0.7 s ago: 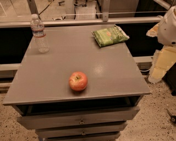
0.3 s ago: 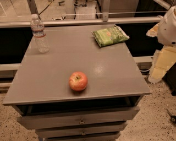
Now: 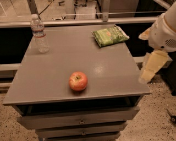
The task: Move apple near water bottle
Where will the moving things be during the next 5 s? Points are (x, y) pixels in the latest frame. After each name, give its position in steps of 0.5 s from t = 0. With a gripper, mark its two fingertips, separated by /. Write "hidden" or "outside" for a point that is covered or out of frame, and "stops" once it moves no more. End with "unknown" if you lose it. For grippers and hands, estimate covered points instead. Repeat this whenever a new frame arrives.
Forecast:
red apple: (78, 81) (78, 81) (78, 81) (78, 81) (78, 81) (78, 82) (80, 77) (83, 72) (82, 71) (77, 68) (69, 58)
robot gripper with yellow fingers: (142, 82)/(139, 37) (116, 88)/(117, 49) (99, 92)/(102, 56) (88, 94)/(92, 60) (81, 99)/(85, 62) (74, 95)/(78, 70) (75, 89)/(78, 69) (78, 82)/(80, 64) (76, 81)/(78, 64) (72, 78)/(74, 61) (64, 67)/(67, 52)

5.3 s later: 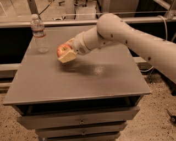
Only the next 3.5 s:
red apple: (64, 51) (63, 46) (61, 45) (58, 45) (54, 46) stops
robot gripper with yellow fingers: (59, 59)/(63, 45) (58, 54)/(62, 41) (56, 52)/(60, 40) (53, 52)/(56, 40) (50, 52)/(53, 41) (49, 54)/(55, 40) (51, 59)/(60, 36) (62, 58)/(70, 31)

